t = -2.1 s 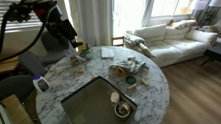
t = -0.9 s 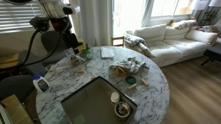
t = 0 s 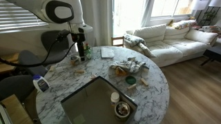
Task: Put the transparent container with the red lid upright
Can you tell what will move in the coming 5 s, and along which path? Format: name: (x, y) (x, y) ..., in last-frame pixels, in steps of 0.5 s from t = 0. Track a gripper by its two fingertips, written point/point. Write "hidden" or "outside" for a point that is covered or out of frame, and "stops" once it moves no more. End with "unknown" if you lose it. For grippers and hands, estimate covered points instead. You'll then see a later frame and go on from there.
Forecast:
transparent container with red lid: (94, 77) (94, 77) (94, 77) (94, 77) (93, 77) (92, 76) (89, 76) stops
gripper: (84, 61)/(83, 55) (85, 65)/(85, 57) (89, 73)/(90, 66) (91, 77)/(93, 70) (94, 79)/(95, 73) (93, 79)/(94, 75) (88, 77)/(89, 73) (88, 79)/(91, 71) (85, 79)/(89, 71) stops

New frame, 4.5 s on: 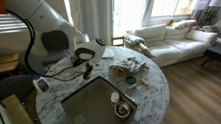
gripper: (85, 79)/(90, 72) (85, 78)/(89, 73) (86, 77)/(89, 74) (87, 76)/(90, 74) (88, 78)/(91, 76) (87, 78)/(90, 75) (85, 78)/(90, 75) (87, 76)/(93, 72) (87, 72)/(94, 67) (86, 74)/(91, 67) (85, 79)/(90, 71)

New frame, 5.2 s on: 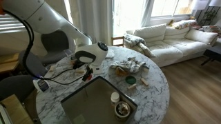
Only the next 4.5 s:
transparent container with red lid: (88, 76) (87, 78) (88, 76) (89, 73) (92, 75) (93, 77) stops
gripper: (84, 81)/(90, 74) (86, 83)/(90, 77) (86, 81)/(90, 77) (89, 76)/(92, 73) (92, 77)/(95, 74) (94, 78)/(97, 76) (93, 79)/(96, 76) (94, 78)/(98, 76) (92, 76)/(99, 71) (96, 70)/(101, 65)

